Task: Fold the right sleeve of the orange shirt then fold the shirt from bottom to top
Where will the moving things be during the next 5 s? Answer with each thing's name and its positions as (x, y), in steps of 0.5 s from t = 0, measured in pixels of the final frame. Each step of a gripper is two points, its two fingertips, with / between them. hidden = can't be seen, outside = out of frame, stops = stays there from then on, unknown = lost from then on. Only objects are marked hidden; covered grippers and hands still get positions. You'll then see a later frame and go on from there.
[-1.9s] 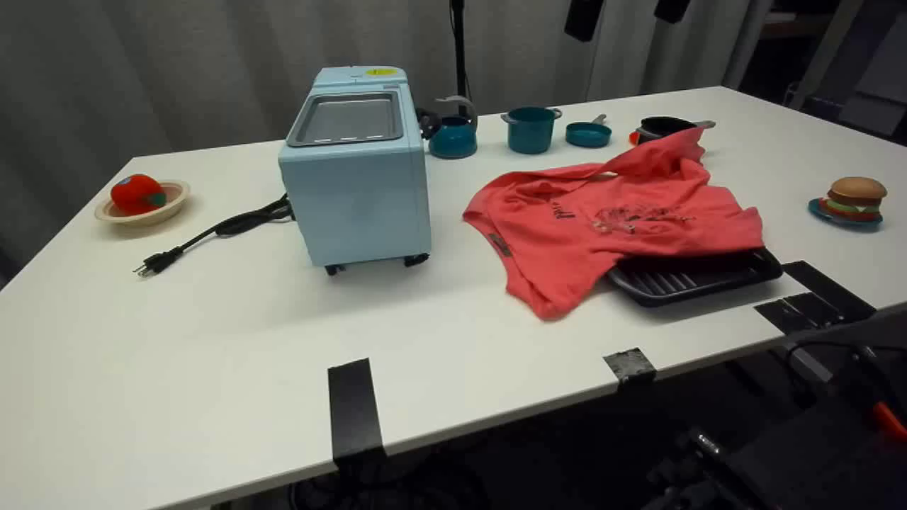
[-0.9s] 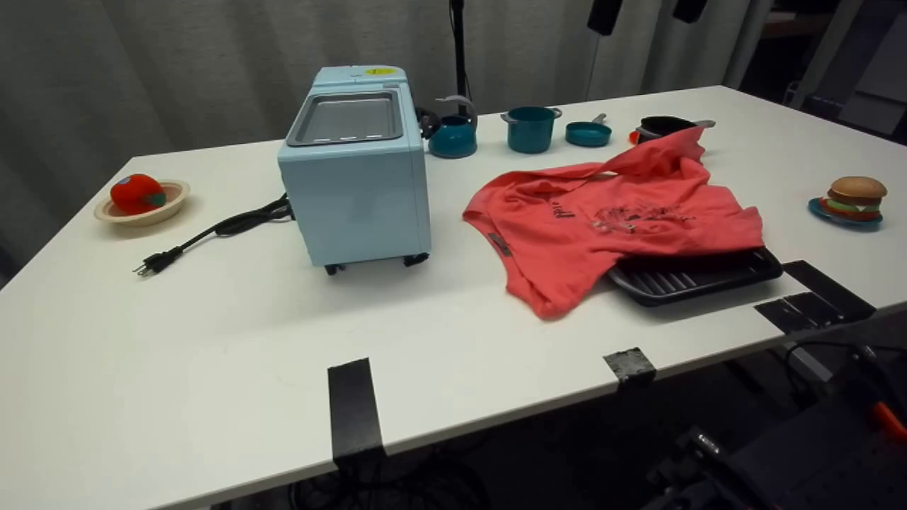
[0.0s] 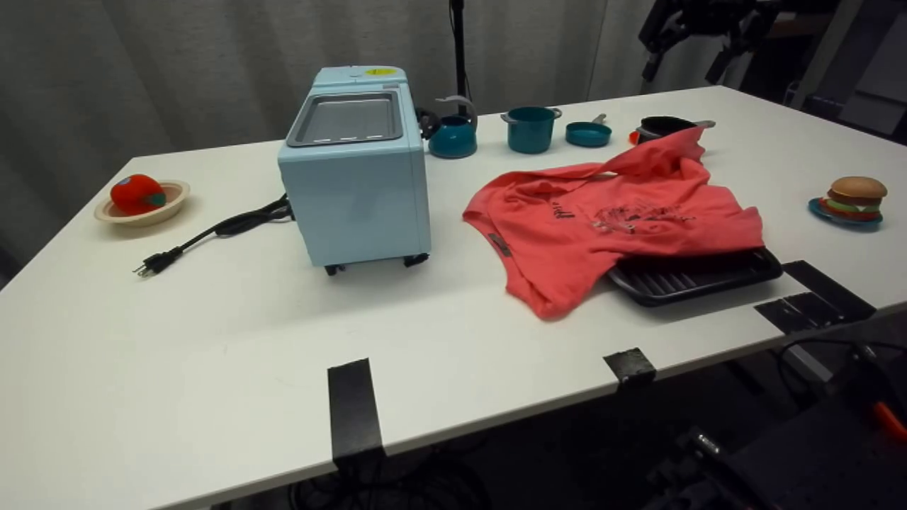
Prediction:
gripper: (709, 82)/(650, 81) (749, 99)/(692, 96) (774, 93)/(715, 90) (764, 106)/(707, 102) (721, 133)/(671, 125) (693, 149)/(647, 142) (671, 152)/(637, 147) (657, 152)/(648, 151) (654, 148)/(653, 147) (640, 93)/(639, 92) (572, 78)/(571, 78)

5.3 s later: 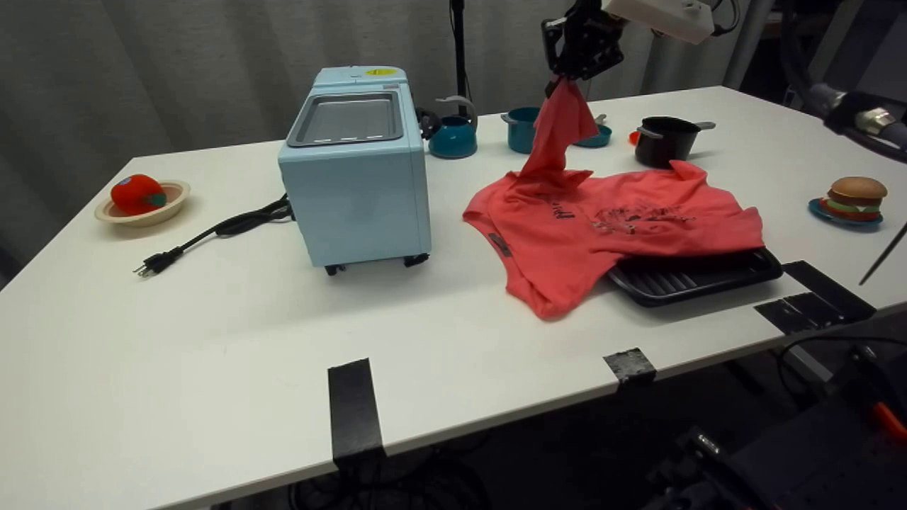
gripper: (551, 96)/(550, 96) (568, 136)/(566, 136) (586, 147)/(566, 143) (635, 118)/(589, 110) (673, 134)/(625, 129) (686, 164)/(639, 159) (695, 171)/(649, 167) (698, 180)/(661, 179) (684, 175)/(673, 174) (679, 139)/(676, 139) (615, 95)/(612, 95)

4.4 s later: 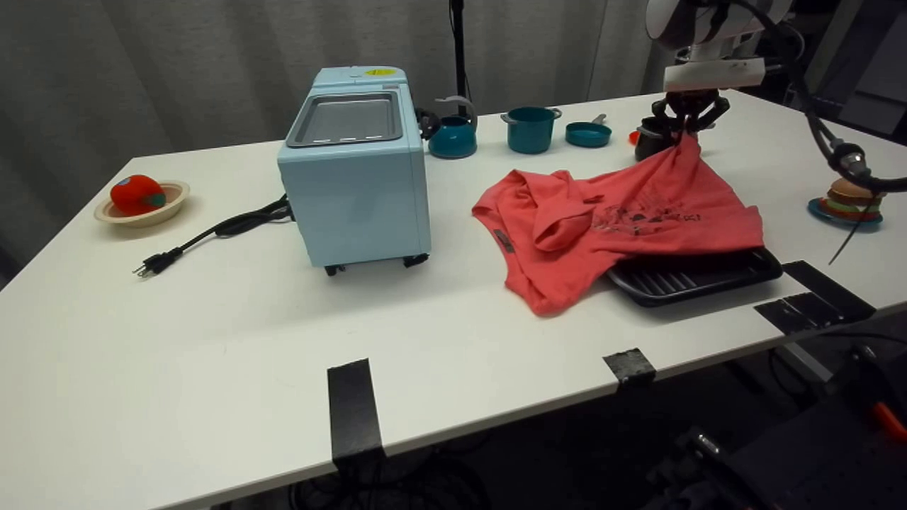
orange shirt: (611, 222) (595, 224) (579, 225) (566, 228) stops
gripper: (682, 149)/(680, 149) (631, 102)/(629, 102) (552, 87)/(550, 86) (537, 113)/(514, 112) (601, 99)/(553, 99) (639, 150)/(591, 153) (647, 171)/(602, 175) (642, 159)/(600, 164) (644, 153)/(602, 158) (642, 165)/(600, 170) (628, 173)/(591, 182)

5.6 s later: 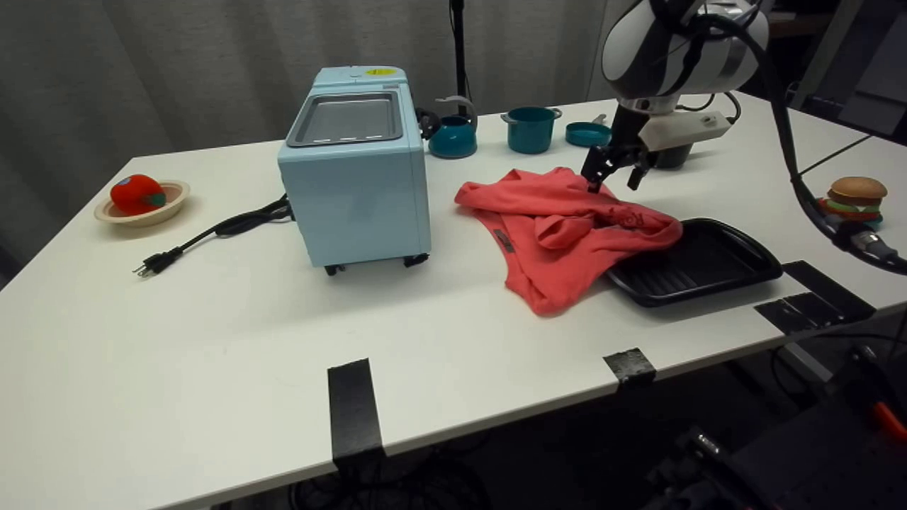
orange shirt: (565, 231) (565, 231) (565, 231) (566, 230) (566, 229) (565, 231) (564, 232) (565, 237) (571, 243) stops
gripper: (630, 189)/(593, 198) (626, 180)/(596, 189) (634, 188)/(606, 199) (617, 190)/(608, 193) (612, 171)/(611, 171) (603, 168)/(603, 169) (578, 204)/(578, 204) (643, 248)/(645, 250) (639, 210)/(662, 225) (633, 130)/(648, 152) (641, 28)/(639, 47)

